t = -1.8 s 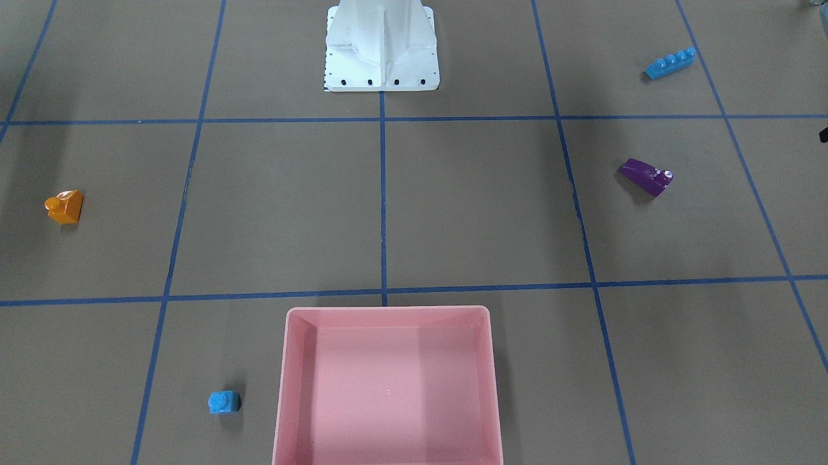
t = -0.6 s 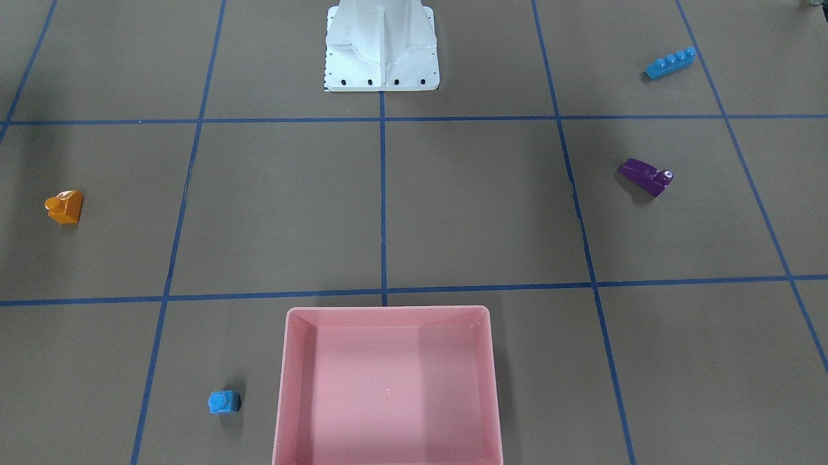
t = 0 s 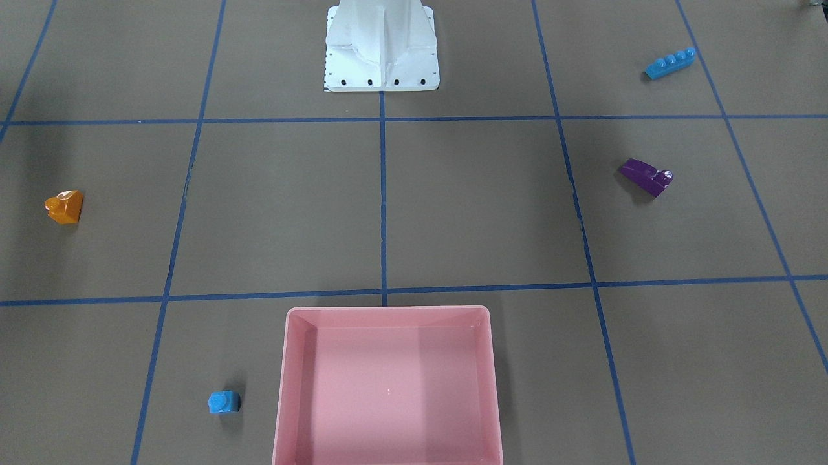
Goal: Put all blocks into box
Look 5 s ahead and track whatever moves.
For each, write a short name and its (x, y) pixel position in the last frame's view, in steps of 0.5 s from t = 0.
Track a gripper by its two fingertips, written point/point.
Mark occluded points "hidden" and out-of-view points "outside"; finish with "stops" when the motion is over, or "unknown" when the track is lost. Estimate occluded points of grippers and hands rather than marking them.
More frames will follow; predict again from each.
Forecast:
orange block: (65, 207) (65, 207) (65, 207) (64, 208) (65, 213) (106, 240) (147, 268) (199, 301) (259, 339) (320, 376) (341, 384)
robot's right gripper: outside outside (60, 218)/(9, 223) (80, 219)/(32, 225) (83, 218)/(56, 221) (92, 214)/(74, 217) (140, 255)/(121, 258) (232, 325)/(212, 326) (291, 385)/(268, 383) (341, 401)/(318, 399) (361, 391)/(325, 387)

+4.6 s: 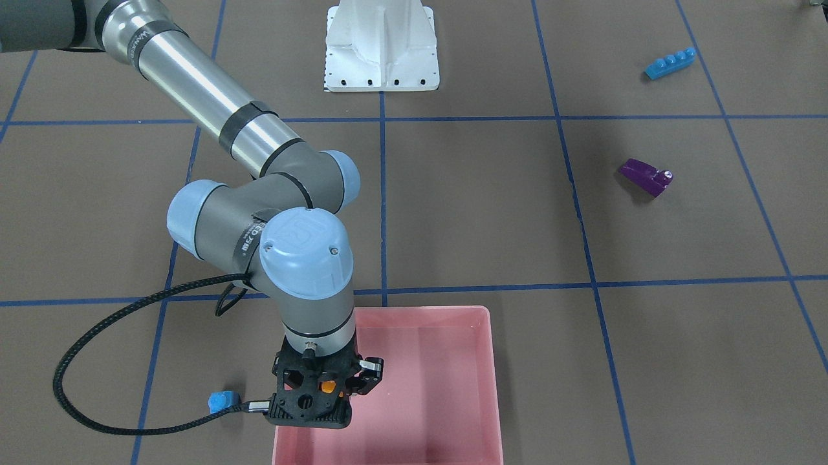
orange block: (335, 386) (343, 383) (350, 380) stops
purple block: (646, 177) (646, 177) (646, 177) (646, 177) (646, 177) (647, 176) (646, 179) (616, 213) (585, 247) (542, 301) (478, 386)
robot's left gripper: outside outside (798, 198)/(756, 182) (711, 176)/(672, 181) (685, 168)/(652, 183) (676, 171)/(648, 186) (658, 179)/(646, 185) (643, 173)/(630, 177) (618, 213)/(602, 213) (555, 312)/(536, 315) (488, 388)/(467, 396)
robot's right gripper: (347, 399)/(324, 397) (368, 389)/(319, 384) (369, 378)/(306, 369) (316, 342)/(245, 335) (184, 301)/(109, 300) (157, 286)/(82, 286) (154, 285)/(79, 285) (150, 285)/(75, 285) (132, 284)/(58, 289) (131, 324)/(61, 334) (133, 365)/(72, 378)

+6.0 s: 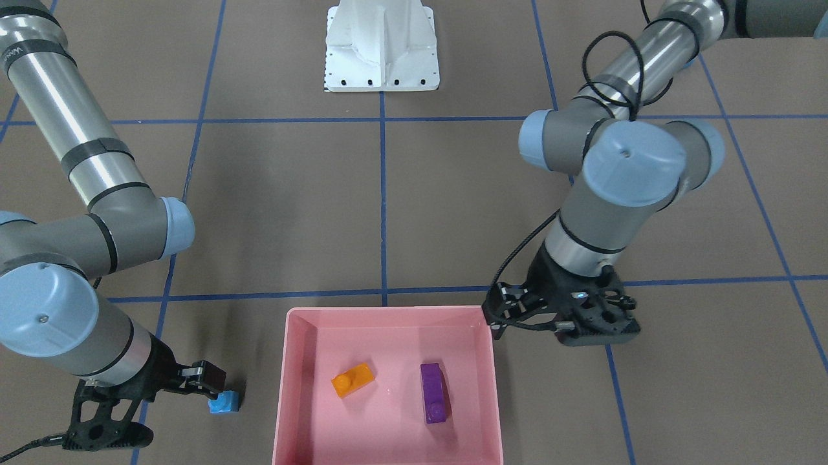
small blue block: (224, 402) (222, 403) (220, 403) (219, 404) (227, 434) (275, 434) (312, 420) (326, 413) stops
robot's left gripper: (548, 333)/(493, 337) (602, 312)/(548, 308) (603, 309)/(549, 305) (605, 305)/(551, 300) (606, 303)/(552, 299) (606, 303)/(553, 299) (607, 303)/(554, 299) (644, 257)/(594, 254) (691, 181)/(644, 174) (710, 120)/(667, 109) (700, 85)/(662, 71)
robot's right gripper: (212, 393)/(154, 396) (238, 397)/(184, 398) (237, 397)/(204, 399) (224, 404)/(204, 405) (205, 441)/(183, 438) (300, 427)/(278, 421) (339, 407)/(291, 397) (318, 373)/(251, 366) (245, 311)/(179, 312) (161, 240)/(98, 242) (109, 187)/(46, 191)

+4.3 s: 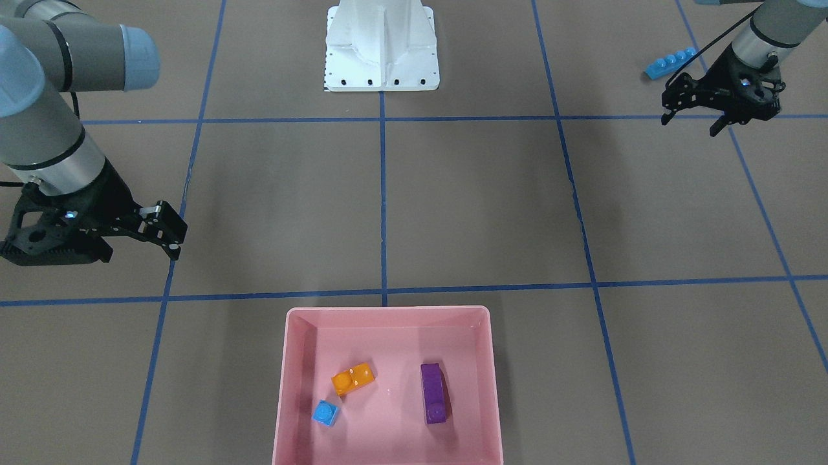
long blue block: (670, 63) (670, 63) (670, 63) (669, 64) (668, 64) (663, 67) (645, 75) (626, 84) (606, 113) (585, 149) (552, 213)
robot's left gripper: (709, 136)/(664, 125) (703, 92)/(663, 78) (699, 76)/(662, 60) (684, 68)/(651, 52) (680, 68)/(650, 53) (671, 66)/(658, 60) (668, 73)/(655, 68) (638, 78)/(625, 73) (619, 101)/(606, 96) (596, 136)/(581, 131) (572, 201)/(554, 197)
robot's right gripper: (181, 261)/(117, 263) (120, 198)/(57, 201) (98, 174)/(34, 178) (96, 168)/(32, 172) (99, 167)/(36, 171) (102, 166)/(40, 170) (104, 166)/(42, 171) (106, 166)/(44, 171) (104, 166)/(42, 171) (97, 167)/(34, 173) (71, 167)/(6, 175)

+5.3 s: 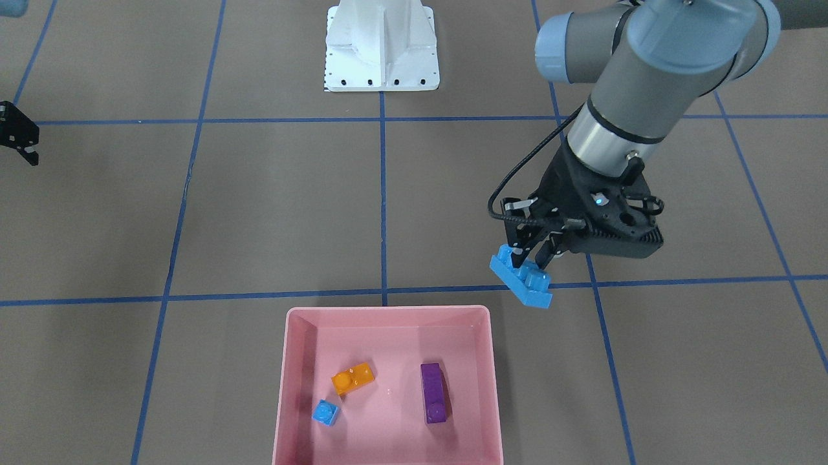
long blue block: (521, 276) (487, 326) (454, 374) (453, 368) stops
robot's left gripper: (538, 264)/(518, 262) (493, 345)/(472, 346) (475, 349)/(448, 350) (525, 323)/(465, 316) (621, 270)/(566, 254) (715, 222)/(664, 203) outside/(804, 182) outside outside outside outside
robot's right gripper: (37, 163)/outside outside outside outside outside outside outside outside stops

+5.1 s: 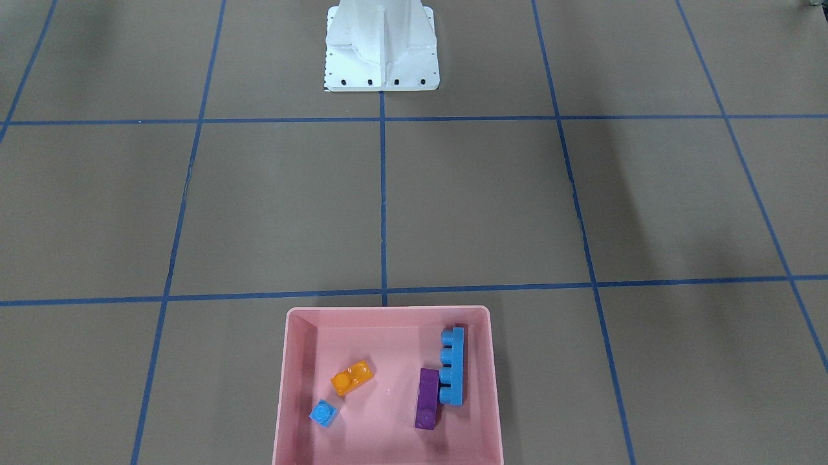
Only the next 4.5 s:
green block: hidden hidden hidden hidden hidden hidden hidden hidden (244, 337) (309, 382)
robot's right gripper: outside outside outside outside outside outside outside (118, 287)/(96, 290) (249, 332)/(226, 331) (319, 377)/(296, 375)

